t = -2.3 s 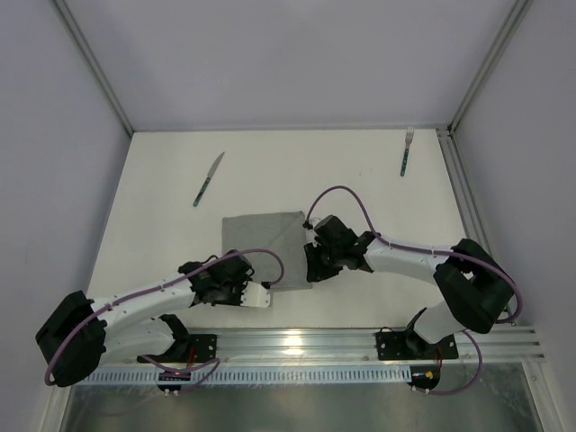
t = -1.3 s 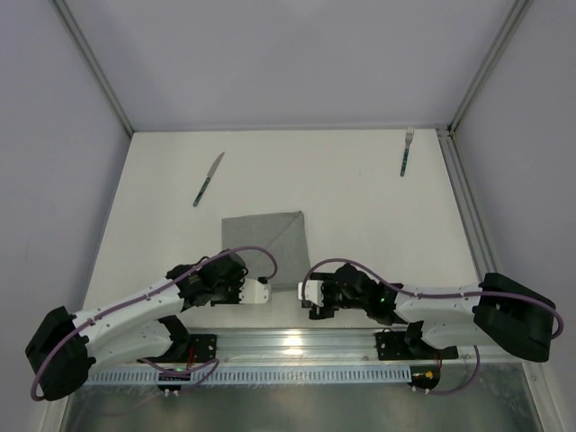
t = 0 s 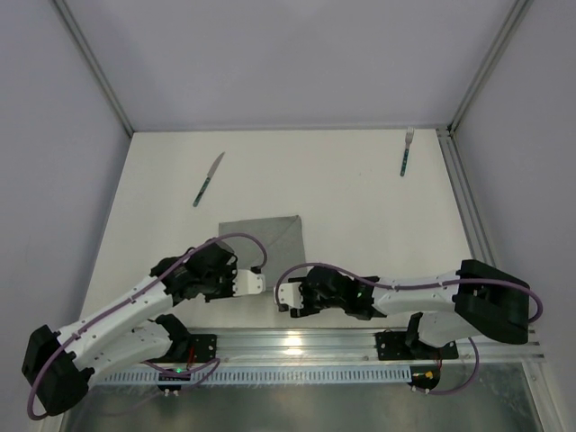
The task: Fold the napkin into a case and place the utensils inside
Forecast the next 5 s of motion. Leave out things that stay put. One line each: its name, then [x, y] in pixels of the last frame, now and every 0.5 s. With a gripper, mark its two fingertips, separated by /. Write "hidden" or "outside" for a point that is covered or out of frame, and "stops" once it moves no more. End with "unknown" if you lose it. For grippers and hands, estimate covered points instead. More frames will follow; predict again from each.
grey cloth napkin: [262, 255] [259, 257] [257, 259] [260, 263] [259, 273] [269, 289] [268, 295] [265, 299] [273, 287] [277, 275] [277, 274]
robot's left gripper: [227, 287]/[227, 287] [224, 290]/[224, 290] [223, 290]/[223, 290] [222, 288]/[222, 288] [211, 277]/[211, 277] [214, 268]/[214, 268] [211, 261]/[211, 261] [217, 257]/[217, 257] [238, 242]/[238, 242] [247, 231]/[247, 232] [239, 212]/[244, 222]
robot's right gripper: [295, 301]/[294, 286] [295, 301]/[297, 286] [292, 292]/[292, 292] [289, 288]/[289, 288] [288, 282]/[288, 282] [289, 300]/[289, 300] [276, 308]/[276, 308] [292, 287]/[292, 287] [309, 257]/[309, 257] [313, 242]/[315, 242] [315, 232]/[323, 232]

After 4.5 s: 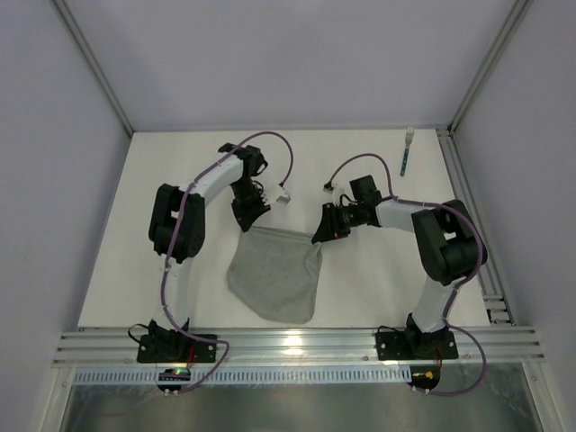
grey cloth napkin: [277, 274] [277, 274] [277, 274] [277, 274] [280, 266] [279, 254] [279, 244] stops
robot's left gripper: [246, 231]/[247, 232] [238, 211]/[243, 221] [242, 226]/[248, 237] [248, 229]/[249, 231] [247, 224]/[247, 224] [245, 209]/[245, 209] [237, 202]/[248, 208] [225, 228]/[239, 234] [237, 251]/[237, 251] [235, 247]/[237, 247] [227, 209]/[239, 216]
robot's right gripper: [313, 241]/[316, 241] [315, 232]/[323, 232] [318, 240]/[332, 239] [319, 244]/[322, 244] [320, 234]/[320, 234] [318, 215]/[318, 215] [315, 207]/[329, 207] [316, 247]/[332, 245] [317, 260]/[319, 260] [317, 259]/[317, 259] [319, 216]/[328, 215]

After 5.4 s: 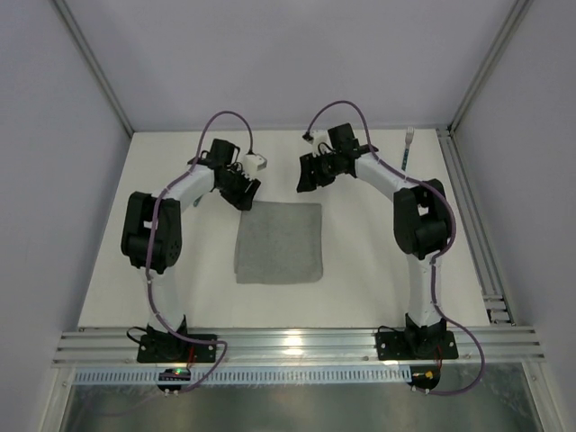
grey cloth napkin: [279, 243] [278, 245] [278, 245] [278, 240] [274, 234] [274, 233] [274, 233] [273, 234] [273, 234] [273, 227] [273, 224]
robot's left gripper: [241, 200]/[251, 209] [248, 207]/[250, 209] [248, 206]/[248, 206] [249, 202]/[249, 202] [248, 195]/[249, 195] [238, 181]/[250, 188] [241, 217]/[252, 227] [244, 232]/[253, 244] [254, 240]/[263, 254] [268, 233]/[278, 261] [268, 238]/[277, 260]
robot's right gripper: [297, 192]/[307, 187] [291, 214]/[298, 210] [296, 210]/[296, 210] [297, 208]/[297, 208] [294, 205]/[302, 201] [312, 198]/[329, 196] [304, 262]/[320, 264] [301, 265]/[311, 268] [302, 269]/[302, 269] [297, 251]/[297, 251] [296, 248]/[296, 248]

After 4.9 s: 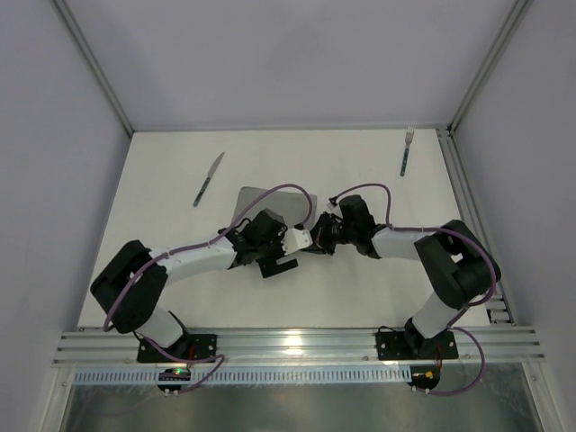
robot's left gripper: [268, 238]/[277, 266] [270, 247]/[271, 250] [274, 252]/[274, 252] [272, 257]/[272, 257] [272, 258]/[272, 258] [271, 261]/[271, 261] [271, 262]/[271, 262] [265, 259]/[266, 264] [257, 260]/[262, 275] [253, 254]/[259, 267] [235, 251]/[239, 259]
robot's right gripper: [295, 248]/[295, 248] [300, 246]/[300, 246] [306, 238]/[318, 240] [319, 272]/[328, 250] [307, 273]/[311, 248] [300, 273]/[300, 251] [296, 270]/[299, 253] [296, 263]/[296, 262] [291, 259]/[291, 259] [294, 257]/[294, 257] [300, 259]/[300, 259]

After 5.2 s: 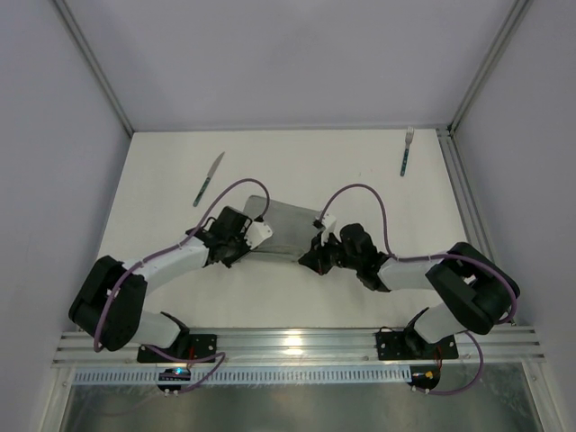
grey cloth napkin: [276, 231] [275, 236] [273, 244] [272, 243] [272, 241] [272, 241] [272, 242] [272, 248] [269, 246] [268, 243] [269, 241]
robot's left gripper: [232, 251]/[235, 257] [235, 252]/[235, 252] [232, 275]/[232, 275] [235, 253]/[239, 262] [228, 249]/[235, 263] [223, 257]/[231, 280] [229, 259]/[232, 264] [230, 264]/[230, 264] [228, 255]/[228, 255] stops
robot's right gripper: [300, 260]/[300, 260] [301, 261]/[301, 261] [302, 271]/[302, 271] [306, 262]/[306, 262] [306, 262]/[306, 262] [306, 262]/[306, 262] [307, 262]/[307, 262] [309, 266]/[309, 266] [301, 266]/[302, 266] [301, 260]/[309, 259] [300, 253]/[311, 251]

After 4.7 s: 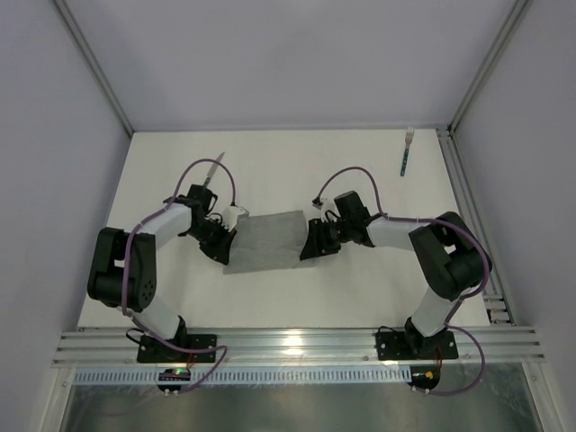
robot's left gripper: [227, 262]/[228, 262] [226, 260]/[227, 261] [226, 261]/[227, 262] [225, 261]/[225, 261] [224, 243]/[228, 247] [245, 241]/[251, 248] [243, 239]/[248, 245] [241, 239]/[245, 243] [245, 242]/[245, 242] [234, 252]/[234, 252] [236, 254]/[236, 254]
robot's right gripper: [301, 257]/[309, 256] [301, 248]/[315, 244] [301, 242]/[313, 236] [309, 245]/[309, 245] [309, 241]/[309, 241] [307, 243]/[307, 243] stops

